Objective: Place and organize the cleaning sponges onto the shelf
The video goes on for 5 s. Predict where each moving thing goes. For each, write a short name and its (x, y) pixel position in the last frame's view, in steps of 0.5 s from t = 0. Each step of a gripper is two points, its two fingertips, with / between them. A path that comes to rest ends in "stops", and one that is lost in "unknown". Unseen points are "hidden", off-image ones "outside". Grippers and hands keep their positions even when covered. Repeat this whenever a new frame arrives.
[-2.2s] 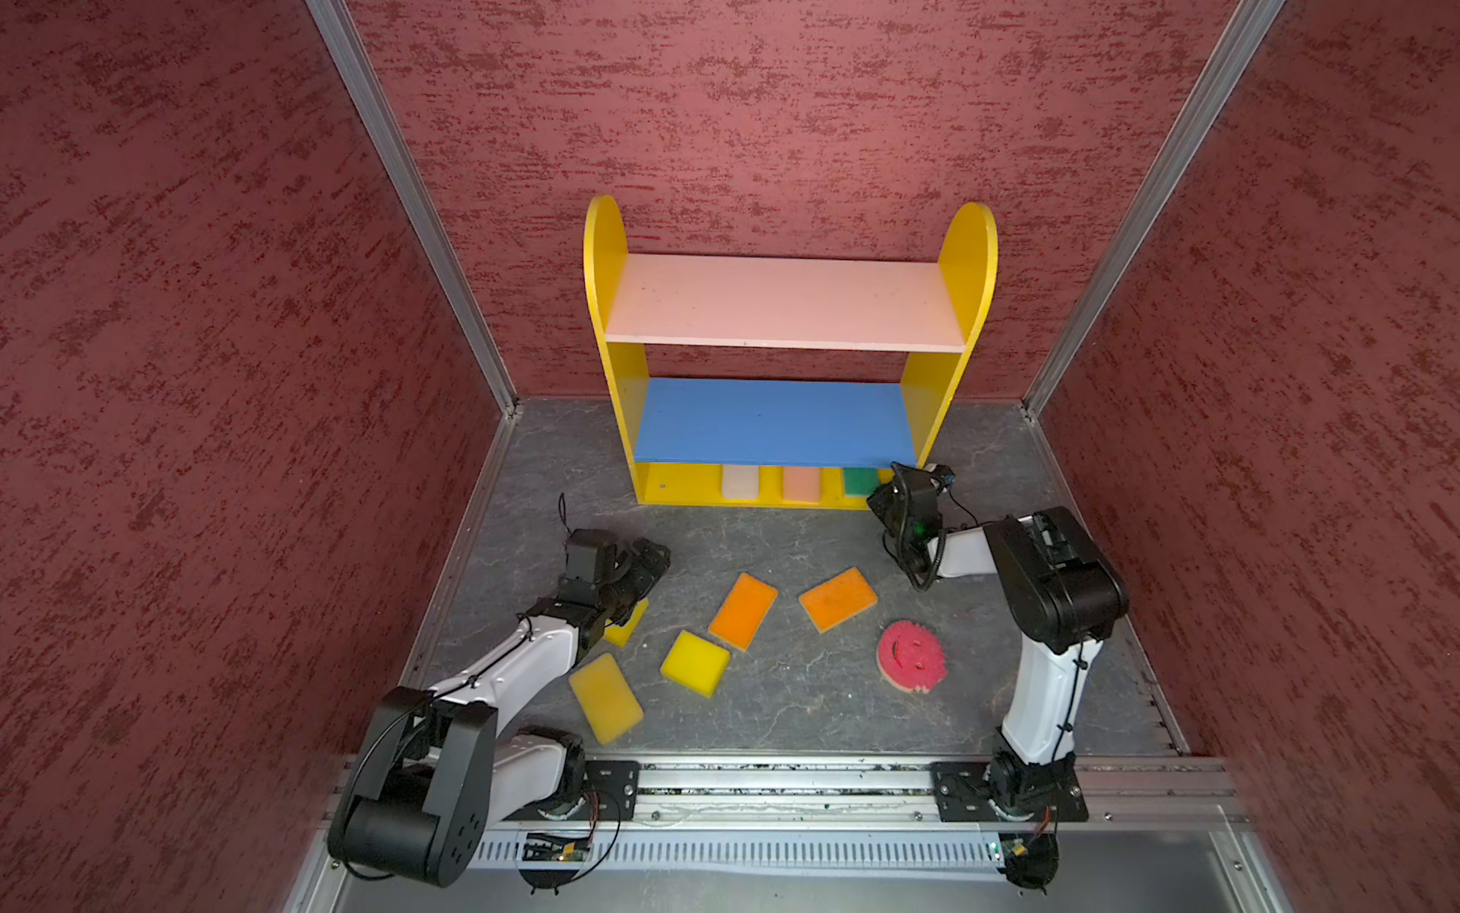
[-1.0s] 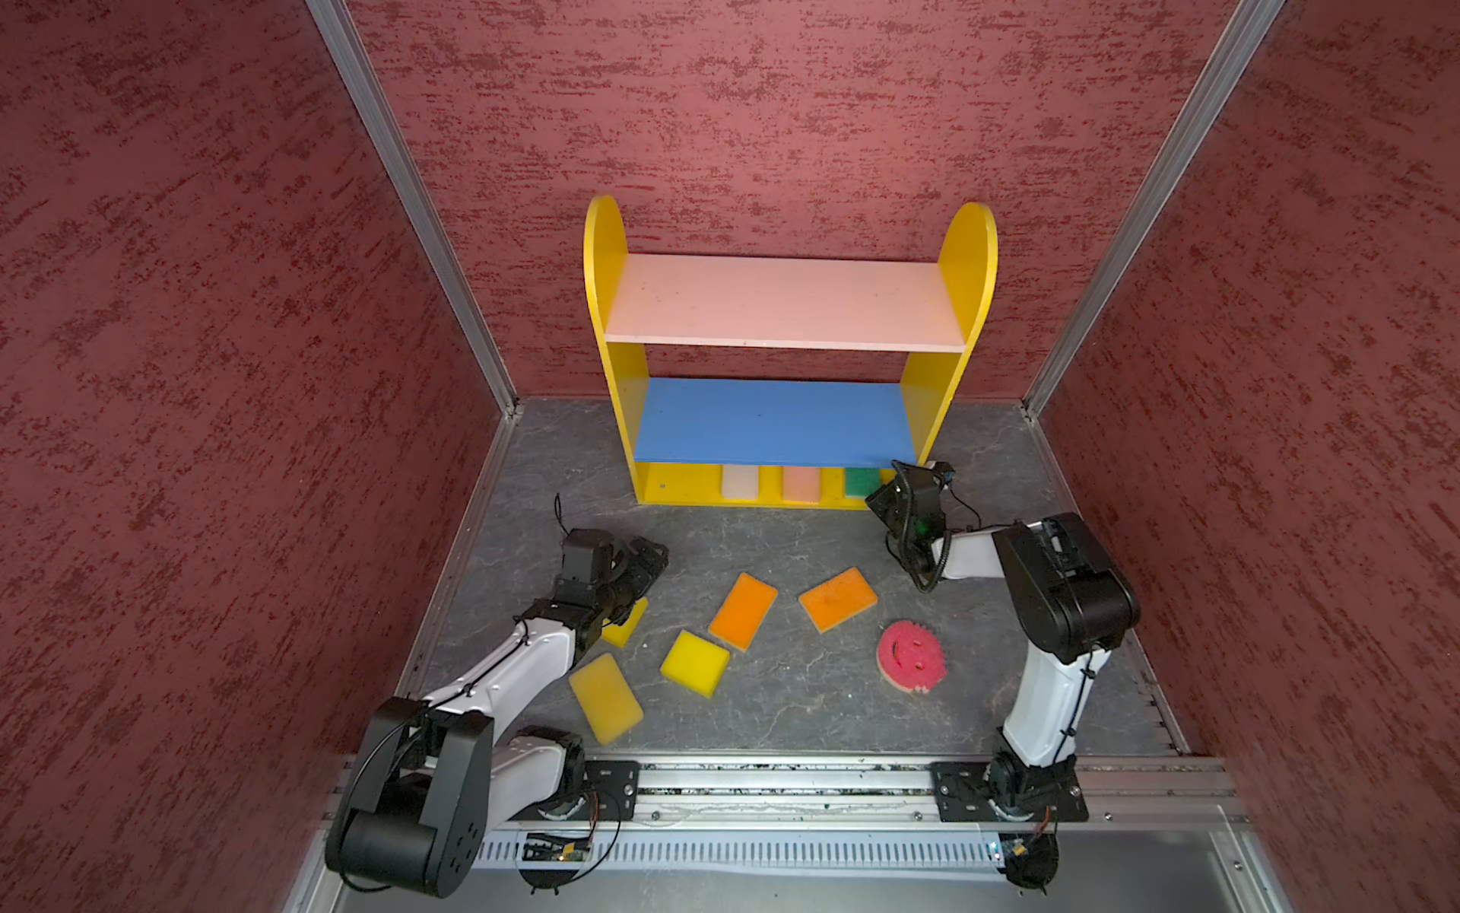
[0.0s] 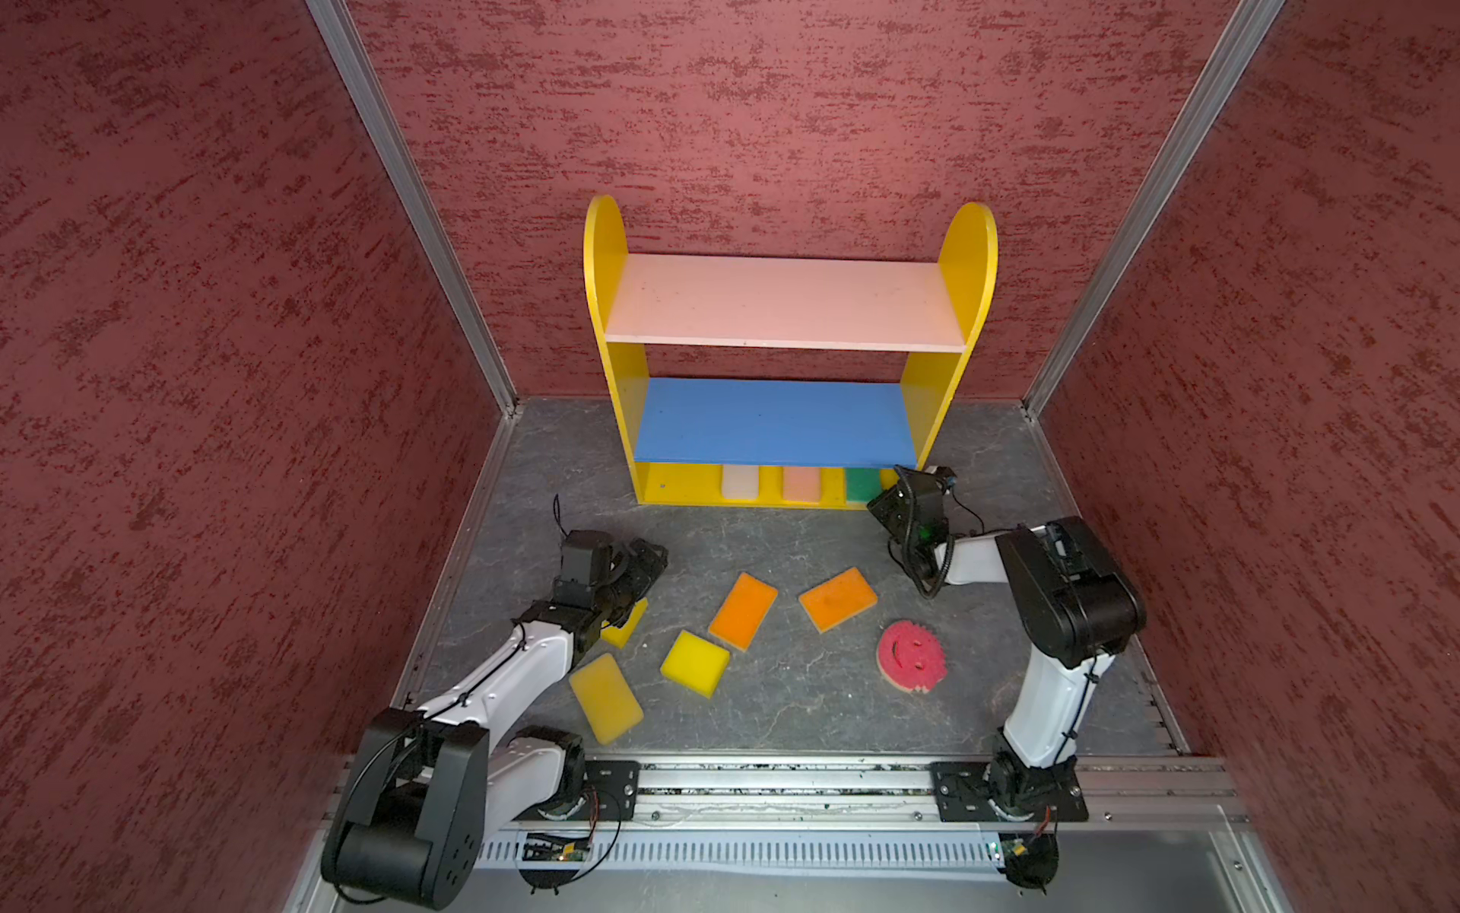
robot's left gripper: (637, 590)/(665, 551) (637, 591)/(665, 552) (637, 591)/(666, 552) (638, 584)/(669, 547) (682, 558)/(721, 529) (702, 551)/(745, 525) (680, 554)/(719, 525) (643, 571)/(681, 539) (634, 580)/(672, 547) stops
robot's right gripper: (883, 496)/(883, 496) (883, 496)/(883, 496) (883, 492)/(888, 499) (882, 489)/(893, 502) (839, 582)/(858, 591) (857, 620)/(876, 629) (877, 528)/(886, 536) (880, 503)/(884, 506) stops

